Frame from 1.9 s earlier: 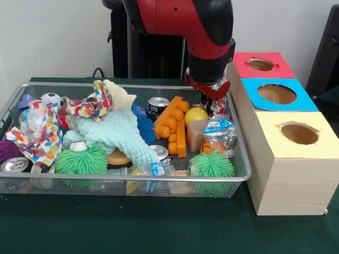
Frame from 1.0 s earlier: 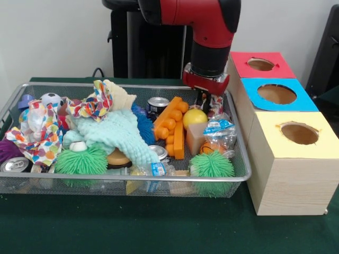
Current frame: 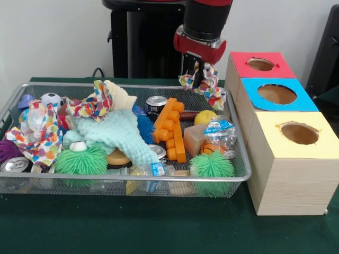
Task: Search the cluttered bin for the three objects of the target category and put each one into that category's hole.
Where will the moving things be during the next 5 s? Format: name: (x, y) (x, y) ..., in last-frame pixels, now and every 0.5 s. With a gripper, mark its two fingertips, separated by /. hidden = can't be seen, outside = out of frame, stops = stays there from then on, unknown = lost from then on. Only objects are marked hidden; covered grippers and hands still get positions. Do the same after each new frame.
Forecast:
crumpled polka-dot paper: (204, 86) (203, 92) (197, 105) (194, 112) (195, 111) (195, 111) (200, 117) (206, 126) (207, 126) (208, 118) (209, 109)
crushed plastic bottle: (220, 134) (220, 134) (220, 134) (220, 134) (220, 134) (220, 134) (221, 139) (220, 143) (221, 143) (220, 142) (220, 140)
gripper: (190, 82)/(190, 82) (188, 88)/(188, 88) (189, 98)/(183, 96) (193, 102)/(177, 96) (193, 105)/(177, 98) (199, 114)/(183, 108) (208, 128)/(191, 122) (213, 139)/(196, 134) (213, 140)/(196, 135) (214, 133)/(197, 128) (231, 100)/(213, 94)

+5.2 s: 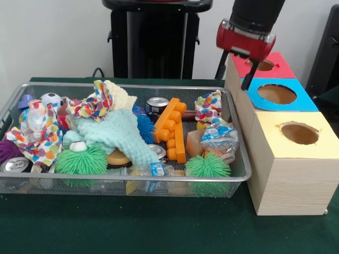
green spiky ball: (208, 174) (208, 174) (208, 174) (208, 174) (208, 174) (208, 174) (207, 175) (207, 177) (207, 177) (209, 175) (213, 161)
crushed plastic bottle: (220, 140) (220, 140) (220, 140) (220, 140) (220, 141) (220, 142) (220, 145) (220, 148) (220, 148) (220, 145) (219, 137)
gripper: (236, 88)/(218, 82) (244, 73)/(224, 66) (250, 92)/(228, 85) (241, 120)/(219, 113) (222, 138)/(201, 131) (217, 152)/(196, 145) (228, 170)/(208, 165) (225, 180)/(205, 175) (221, 181)/(209, 179) (216, 180)/(216, 180) (215, 149)/(215, 149)

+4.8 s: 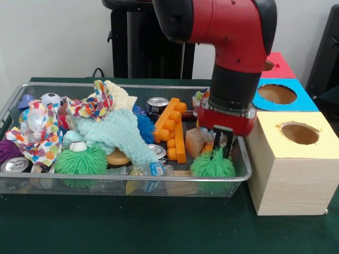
green spiky ball: (212, 169) (213, 142) (213, 127) (209, 131) (204, 133) (205, 132) (202, 131) (189, 155) (183, 164) stops
crushed plastic bottle: (219, 138) (220, 133) stops
gripper: (215, 155)/(215, 155) (213, 119)/(213, 119) (213, 111)/(213, 111) (209, 123)/(209, 123) (205, 123)/(205, 123) (213, 125)/(195, 120) (221, 127)/(204, 122) (224, 111)/(206, 106) (209, 94)/(190, 88) (189, 96)/(170, 89) (154, 107)/(136, 100)

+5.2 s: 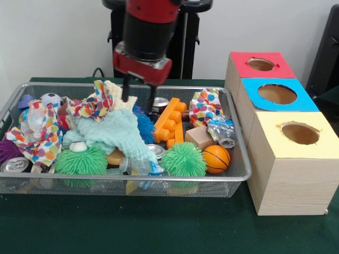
green spiky ball: (183, 164) (183, 164) (184, 163) (185, 162) (185, 161) (185, 161) (188, 160) (192, 159) (194, 160) (196, 160) (197, 160)
light blue cloth: (112, 135) (110, 134) (110, 138) (117, 142) (120, 142) (124, 143) (136, 147) (146, 149) (150, 149) (154, 149) (158, 149)
crumpled polka-dot paper: (92, 103) (78, 111) (74, 120) (79, 126) (85, 128) (89, 130) (108, 134) (123, 137) (128, 138) (132, 138) (135, 138)
cream cloth: (118, 98) (114, 101) (113, 104) (115, 108) (117, 109) (116, 109) (110, 112) (110, 115) (111, 115) (112, 115) (114, 115)
clear bottle with blue label: (145, 172) (145, 172) (146, 172) (151, 170) (151, 169) (151, 169) (157, 168) (169, 165) (172, 165) (174, 164) (176, 164)
gripper: (140, 109)/(122, 102) (97, 117)/(81, 110) (91, 133)/(75, 126) (101, 145)/(89, 141) (95, 144)/(95, 144) (100, 144)/(100, 144) (123, 145)/(123, 145) (144, 147)/(144, 147) (145, 147)/(145, 147) (157, 151)/(149, 148) (170, 153)/(154, 147)

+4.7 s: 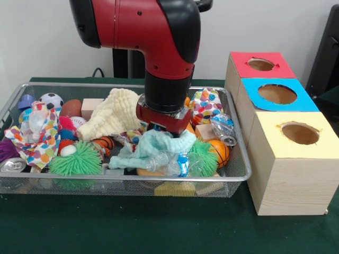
crumpled polka-dot paper: (135, 138) (136, 138) (140, 130) (130, 130) stops
cream cloth: (113, 115) (114, 115) (115, 115) (113, 114) (113, 114) (113, 114) (113, 114) (114, 114) (120, 115) (125, 116) (128, 116)
gripper: (165, 154)/(148, 148) (169, 153)/(152, 147) (172, 136)/(155, 128) (178, 103)/(161, 95) (156, 101)/(139, 93) (125, 105)/(109, 97) (96, 103)/(81, 94) (93, 116)/(79, 108) (108, 132)/(94, 126) (115, 136)/(99, 129) (120, 139)/(106, 132)

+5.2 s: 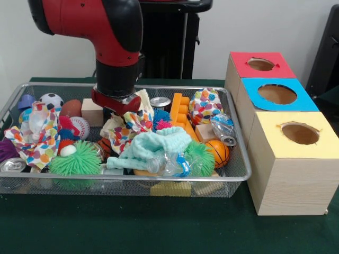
crumpled polka-dot paper: (132, 130) (137, 127) (158, 117) stops
cream cloth: (128, 116) (135, 113) (138, 115) stops
gripper: (120, 138)/(106, 132) (131, 131)/(117, 124) (174, 99)/(159, 92) (188, 71)/(174, 63) (150, 79)/(135, 69) (114, 78)/(99, 68) (85, 97)/(73, 87) (100, 116)/(89, 107) (105, 124)/(93, 115) (96, 143)/(84, 136) (103, 141)/(92, 135)

